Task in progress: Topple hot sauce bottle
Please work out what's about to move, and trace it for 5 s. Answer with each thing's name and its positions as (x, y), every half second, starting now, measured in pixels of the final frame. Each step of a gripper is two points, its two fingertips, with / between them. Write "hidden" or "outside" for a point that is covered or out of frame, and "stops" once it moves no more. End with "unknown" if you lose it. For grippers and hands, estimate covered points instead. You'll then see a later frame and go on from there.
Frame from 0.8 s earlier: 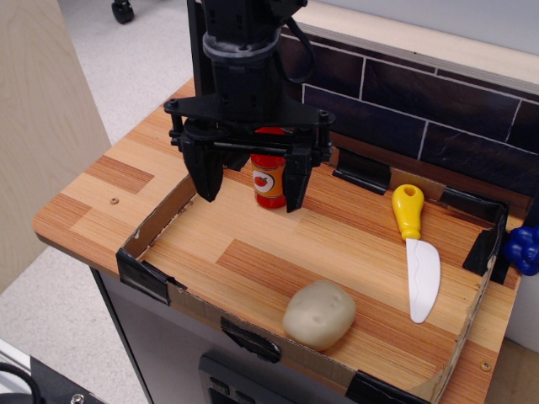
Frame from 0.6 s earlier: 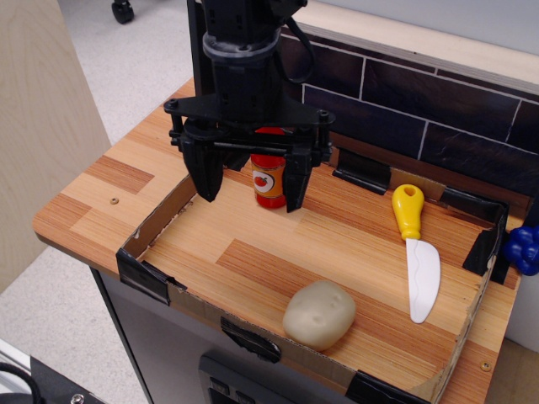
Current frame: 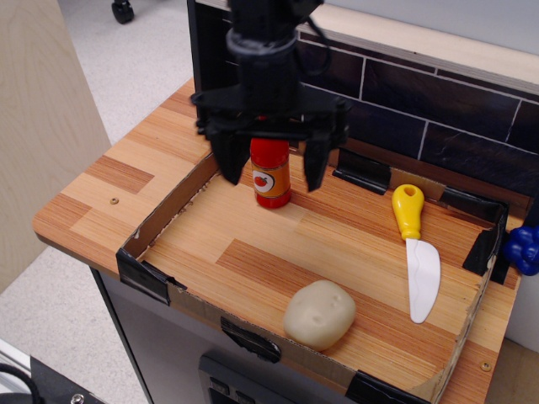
red hot sauce bottle: (270, 160) (270, 160) (270, 160) (270, 160) (280, 164) (300, 172) (331, 181) (319, 177) (294, 180) (295, 194) (305, 203)
black robot gripper: (233, 183)/(313, 190) (245, 147)/(324, 147) (230, 129)/(307, 128) (234, 132)/(300, 128) (253, 137)/(301, 134) (278, 144)/(311, 144) (302, 161)/(332, 166) (271, 186)/(296, 195) (239, 214)/(263, 224) (235, 243)/(268, 254) (226, 237)/(291, 252)

